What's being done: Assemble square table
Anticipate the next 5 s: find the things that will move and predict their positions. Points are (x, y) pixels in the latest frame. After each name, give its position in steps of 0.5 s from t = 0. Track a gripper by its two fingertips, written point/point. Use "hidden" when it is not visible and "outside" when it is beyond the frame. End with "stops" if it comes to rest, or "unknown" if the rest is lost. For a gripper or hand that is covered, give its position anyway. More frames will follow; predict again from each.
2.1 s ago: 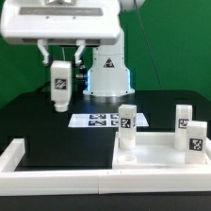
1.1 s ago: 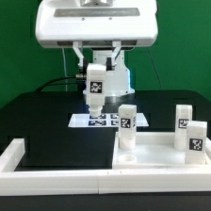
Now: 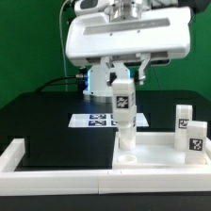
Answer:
white table leg: (124, 103) (124, 114) (125, 125) (125, 133) (125, 137) (125, 139) stops
white square tabletop: (163, 152) (163, 152) (163, 152) (161, 152) (157, 151) (154, 151) stops
gripper: (115, 83)/(133, 83) (107, 92)/(125, 92) (115, 110)/(132, 110) (120, 112)/(138, 112) (118, 119)/(136, 120) (119, 123)/(137, 123) (108, 124)/(147, 124) (116, 125)/(154, 122) (114, 126)/(152, 122) (106, 131)/(145, 128) (117, 130)/(134, 130)

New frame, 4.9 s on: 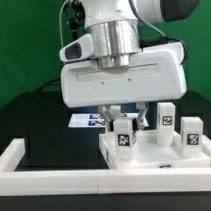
white table leg: (125, 139) (130, 140) (131, 141) (133, 141) (134, 141) (134, 141) (134, 142) (135, 142) stops
white square tabletop: (153, 151) (153, 151) (157, 151) (161, 152) (165, 152) (165, 152) (166, 152) stops
gripper: (115, 130)/(136, 129) (123, 130)/(136, 131) (128, 129)/(129, 132) (133, 129)/(131, 133) (134, 130)/(150, 135) (116, 136)/(153, 137) (125, 137)/(141, 138) (128, 136)/(135, 140) (130, 136)/(130, 141) (126, 135)/(148, 140) (120, 137)/(157, 138)

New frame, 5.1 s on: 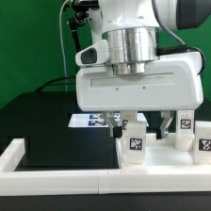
gripper: (120, 137)/(158, 138) (130, 137)/(145, 139) (139, 137)/(142, 140) (141, 137)/(139, 141) (127, 137)/(146, 141) (121, 138)/(159, 138) (126, 139)/(148, 139) (133, 137)/(140, 141) (141, 138)/(139, 142) (132, 136)/(150, 143) (121, 137)/(155, 140)

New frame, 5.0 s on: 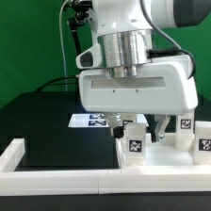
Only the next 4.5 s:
gripper: (121, 137)/(155, 140) (124, 139)/(154, 140) (131, 138)/(144, 140) (138, 138)/(141, 142) (140, 138)/(137, 143) (138, 137)/(147, 144) (126, 136)/(154, 142) (122, 136)/(156, 140) (124, 137)/(140, 141) (123, 137)/(139, 140)

